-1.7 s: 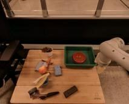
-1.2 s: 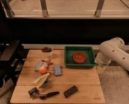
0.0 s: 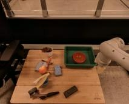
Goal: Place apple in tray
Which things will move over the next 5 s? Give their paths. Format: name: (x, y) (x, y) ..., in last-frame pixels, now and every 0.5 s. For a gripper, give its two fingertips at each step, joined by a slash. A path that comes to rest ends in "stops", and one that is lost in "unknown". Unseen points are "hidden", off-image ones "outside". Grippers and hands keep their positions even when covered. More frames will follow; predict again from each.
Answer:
robot's right gripper: (99, 74)/(96, 62) (99, 74)/(96, 62) (99, 74)/(96, 62) (94, 72)/(92, 60) (86, 69)/(85, 57) (75, 67)/(74, 56) (68, 68)/(67, 57) (68, 68)/(67, 57) (63, 70)/(62, 59) (57, 71)/(57, 60) (54, 72)/(54, 61)

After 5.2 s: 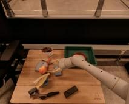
red-yellow apple: (43, 70) (43, 70) (43, 70) (43, 70) (42, 70) (44, 66) (51, 60) (63, 56) (62, 57) (65, 56) (68, 56)
peeled banana: (42, 80) (40, 82) (39, 84) (38, 85) stops
small blue bowl: (44, 82) (43, 83) (42, 83) (42, 84) stops
robot's right gripper: (53, 72)/(53, 61) (49, 72)/(49, 61) (45, 73)/(44, 62) (43, 74)/(42, 64) (42, 70)/(42, 68) (43, 66)/(43, 65) (52, 59)/(52, 59) (63, 56)/(63, 55) (63, 56)/(63, 56) (66, 54)/(66, 54) (67, 56)/(68, 52)

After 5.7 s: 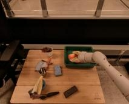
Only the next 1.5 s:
red-yellow apple: (72, 57) (70, 59) (69, 60) (69, 60)

